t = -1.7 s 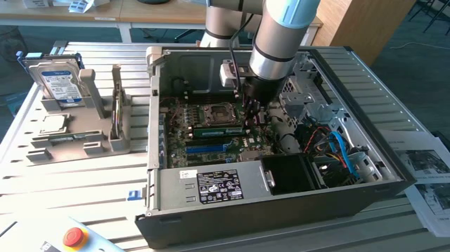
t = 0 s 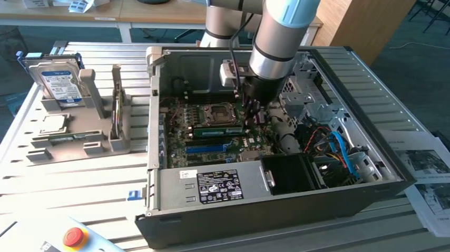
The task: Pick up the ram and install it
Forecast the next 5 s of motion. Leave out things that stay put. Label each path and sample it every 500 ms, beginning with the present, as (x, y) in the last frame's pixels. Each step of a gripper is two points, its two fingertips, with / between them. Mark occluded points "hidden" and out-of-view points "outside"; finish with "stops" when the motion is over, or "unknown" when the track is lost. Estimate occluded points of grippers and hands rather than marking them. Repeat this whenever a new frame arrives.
gripper: (245, 128)/(245, 129) (246, 126)/(246, 126) (247, 124)/(247, 124) (247, 122)/(247, 122) (247, 122)/(247, 122) (241, 123)/(241, 123) (231, 123)/(231, 123) (223, 124)/(223, 124) (214, 125)/(214, 125) (210, 125)/(210, 125) (210, 125)/(210, 125)

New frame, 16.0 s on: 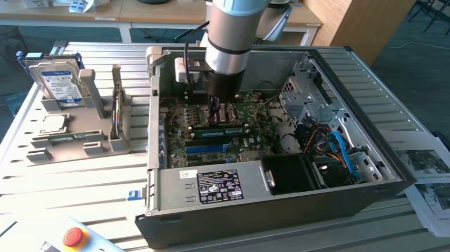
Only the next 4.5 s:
gripper: (211, 127)/(211, 127) (212, 124)/(212, 124) (212, 121)/(212, 121) (213, 117)/(213, 117) (213, 113)/(213, 113) (214, 109)/(214, 110) (214, 106)/(214, 106) (215, 102)/(215, 102) (215, 99)/(215, 99) (215, 95)/(215, 95)

